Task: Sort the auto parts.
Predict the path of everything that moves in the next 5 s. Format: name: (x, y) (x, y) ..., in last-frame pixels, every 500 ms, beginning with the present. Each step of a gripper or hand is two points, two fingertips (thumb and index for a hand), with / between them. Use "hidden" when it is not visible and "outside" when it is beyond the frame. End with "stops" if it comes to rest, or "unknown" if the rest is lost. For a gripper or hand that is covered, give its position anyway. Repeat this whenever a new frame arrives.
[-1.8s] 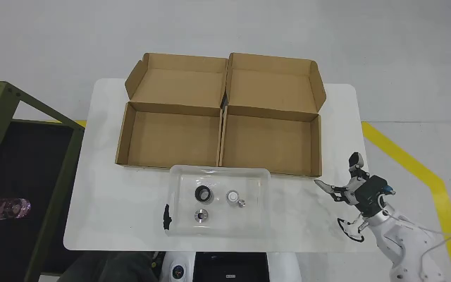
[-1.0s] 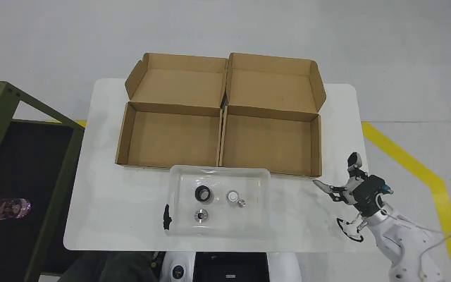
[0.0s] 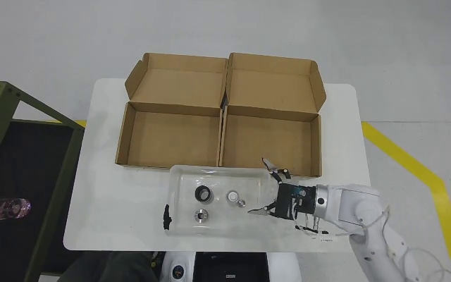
small white bottle: (233, 197) (233, 197) (233, 197) (233, 197) (232, 188) (236, 172) (246, 139) (244, 127) (240, 127) stops
robot's right gripper: (249, 215)/(259, 161) (234, 231)/(234, 178) (231, 227)/(230, 177) (226, 209)/(226, 187) (220, 206)/(219, 192) (230, 181)/(231, 166) (243, 138)/(247, 126) (237, 127)/(242, 117) (233, 128)/(240, 116) (231, 143)/(248, 103) (235, 175)/(245, 124)

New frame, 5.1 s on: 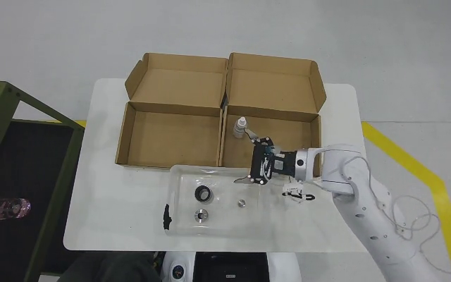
small silver metal plug: (241, 203) hidden (241, 203) (241, 203) (237, 201) (233, 198) (228, 190) (232, 171) (251, 147) (258, 137) hidden
robot's right gripper: (235, 185)/(243, 133) (236, 225)/(232, 173) (240, 230)/(233, 181) (242, 227)/(236, 182) (239, 214)/(236, 195) (233, 204)/(232, 199) (223, 195)/(223, 189) (229, 173)/(230, 167) (250, 146)/(252, 140) (254, 140)/(255, 135) (254, 138)/(255, 133)

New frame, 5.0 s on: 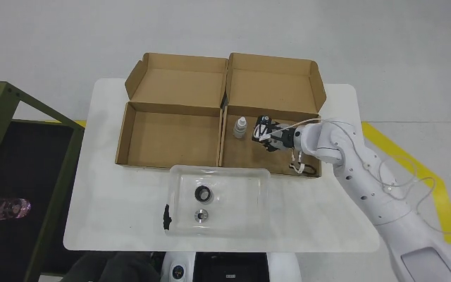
robot's right gripper: (254, 138)/(255, 133) (250, 142)/(255, 128) (253, 152)/(267, 113) (244, 169)/(259, 125) (227, 196)/(236, 146) (209, 212)/(214, 161) (199, 224)/(201, 173) (194, 222)/(196, 176) (196, 210)/(199, 177) (199, 209)/(201, 178) (193, 204)/(194, 184)

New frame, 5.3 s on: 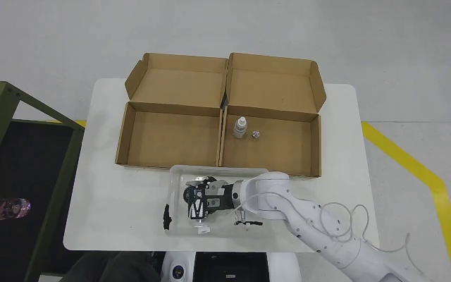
black cylindrical sleeve: (192, 194) (188, 186) (194, 158) (196, 145) (197, 133) (199, 127) stops
white handheld controller: hidden hidden hidden hidden (38, 269) (36, 270) (31, 272) (29, 274) hidden hidden hidden
human hand: outside outside outside outside (20, 276)/(55, 263) (18, 277)/(53, 264) (15, 280)/(49, 266) (13, 281)/(46, 267) outside outside outside
robot's right gripper: (189, 206)/(189, 185) (185, 198)/(185, 175) (188, 170)/(191, 147) (190, 142)/(196, 123) (192, 136)/(198, 119) (194, 132)/(201, 116) (194, 135)/(202, 116) (181, 140)/(192, 106) (179, 174)/(184, 132) (189, 211)/(187, 171) (197, 225)/(193, 191)

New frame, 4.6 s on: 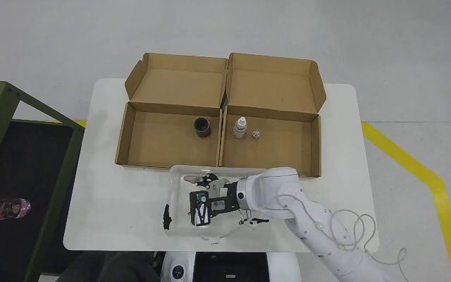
silver metal bushing: hidden hidden hidden (201, 215) (193, 210) (189, 201) (187, 189) (188, 162) (189, 151) (190, 146) (195, 149)
white handheld controller: hidden hidden hidden hidden hidden hidden hidden hidden hidden (21, 277) (31, 274)
human hand: outside outside outside outside outside outside outside outside outside (7, 281)/(37, 273) (16, 281)/(46, 270)
robot's right gripper: (191, 216)/(188, 177) (199, 227)/(194, 193) (200, 229)/(195, 198) (198, 225)/(194, 203) (190, 218)/(188, 205) (186, 209)/(184, 195) (183, 197)/(181, 182) (183, 171)/(184, 155) (179, 153)/(181, 140) (183, 151)/(185, 139) (189, 154)/(191, 142)

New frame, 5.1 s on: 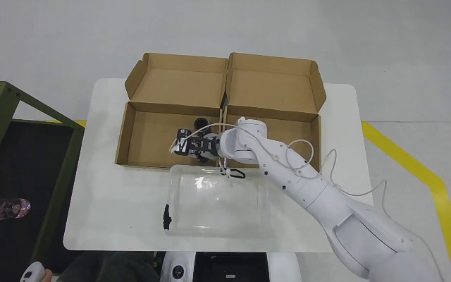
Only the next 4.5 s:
white handheld controller: (32, 274) (33, 276) (17, 281) hidden hidden hidden hidden hidden hidden hidden
robot's right gripper: (190, 155)/(192, 143) (190, 159)/(193, 143) (185, 156)/(187, 134) (199, 162)/(202, 137) (244, 161)/(258, 127) (281, 166)/(304, 134) (310, 168)/(347, 138) (322, 167)/(361, 141) stops

